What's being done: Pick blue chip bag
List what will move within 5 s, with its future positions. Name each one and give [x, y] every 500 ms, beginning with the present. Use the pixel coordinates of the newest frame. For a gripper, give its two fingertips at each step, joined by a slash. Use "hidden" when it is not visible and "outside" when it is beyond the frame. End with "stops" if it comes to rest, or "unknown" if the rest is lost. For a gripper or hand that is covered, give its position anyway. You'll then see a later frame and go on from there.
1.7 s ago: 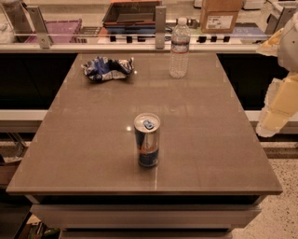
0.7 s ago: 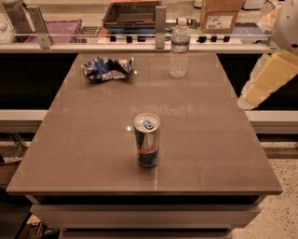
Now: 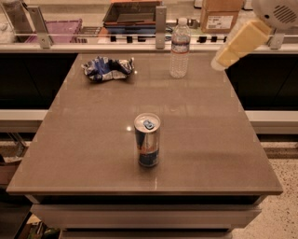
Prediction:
robot gripper with yellow fingers: [217, 66]/[238, 0] [203, 57]/[218, 0] [191, 55]/[199, 0] [183, 56]/[182, 0] [178, 56]/[171, 0] [165, 61]/[152, 0] [151, 65]/[134, 0] [140, 69]/[123, 3] [130, 75]/[115, 13] [126, 74]/[108, 17] [122, 72]/[102, 18]

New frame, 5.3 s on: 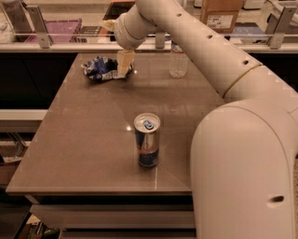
blue chip bag: [108, 69] [108, 69] [108, 69] [108, 69] [107, 69] [106, 68] [105, 69] [104, 69] [106, 67] [112, 60] [116, 49]
robot gripper with yellow fingers: [121, 76]/[100, 23] [122, 82]/[98, 32] [123, 84]/[99, 35] [124, 84]/[99, 38] [119, 81]/[100, 46] [113, 76]/[102, 56] [109, 73]/[103, 61] [108, 70]/[103, 61] [111, 66]/[106, 57] [118, 59]/[113, 49] [122, 48]/[116, 37]

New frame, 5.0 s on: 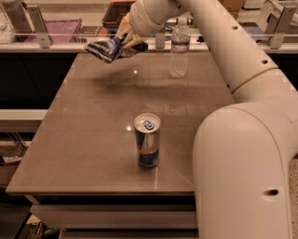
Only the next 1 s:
blue chip bag: [116, 49] [122, 35] [127, 24]
robot gripper with yellow fingers: [122, 48]/[116, 37] [128, 35]/[122, 23] [133, 24]/[127, 11]

